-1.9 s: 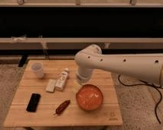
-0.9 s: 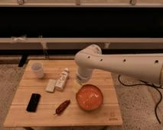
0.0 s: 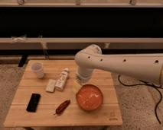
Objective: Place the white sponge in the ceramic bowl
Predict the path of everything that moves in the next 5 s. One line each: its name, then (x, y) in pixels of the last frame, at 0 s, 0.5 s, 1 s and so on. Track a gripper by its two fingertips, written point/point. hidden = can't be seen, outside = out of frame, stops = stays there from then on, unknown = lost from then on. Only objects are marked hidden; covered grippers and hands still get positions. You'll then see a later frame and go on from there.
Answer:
white sponge: (51, 86) (51, 86) (51, 86) (51, 86) (51, 86) (51, 86) (51, 86) (51, 86) (51, 86) (51, 86) (53, 88)
robot's right gripper: (75, 93)/(86, 79) (75, 93)/(86, 79) (73, 93)/(85, 79) (58, 92)/(70, 78) (45, 92)/(56, 78) (41, 94)/(52, 80) (41, 93)/(51, 80) (41, 92)/(51, 79) (45, 89)/(55, 77) (47, 87)/(53, 80) (50, 83)/(50, 82)

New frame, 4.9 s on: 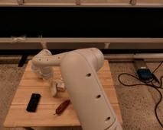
white sponge: (53, 89) (51, 87) (48, 87) (47, 87) (47, 87) (47, 87) (47, 87) (47, 87) (47, 88) (50, 86) (51, 87)
robot's right gripper: (50, 84)/(51, 82) (52, 80)/(52, 79) (56, 78)/(58, 76) (49, 86)/(56, 76) (40, 92)/(47, 77) (42, 92)/(45, 77) (42, 94)/(44, 79) (41, 98)/(42, 83) (42, 98)/(43, 85) (43, 90)/(44, 86) (45, 84)/(45, 83)

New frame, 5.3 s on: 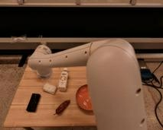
white sponge: (50, 89) (50, 90) (50, 90) (50, 90) (50, 90) (50, 90) (50, 90) (51, 87) (57, 83) (69, 81) (81, 86)
robot's right gripper: (47, 82)/(48, 81) (48, 87)/(50, 78) (43, 94)/(46, 78) (44, 95)/(49, 80) (45, 94)/(52, 80) (45, 96)/(52, 82) (47, 95)/(51, 87) (48, 90)/(49, 89) (52, 84)/(52, 83) (66, 83)/(66, 82) (78, 87)/(80, 84)

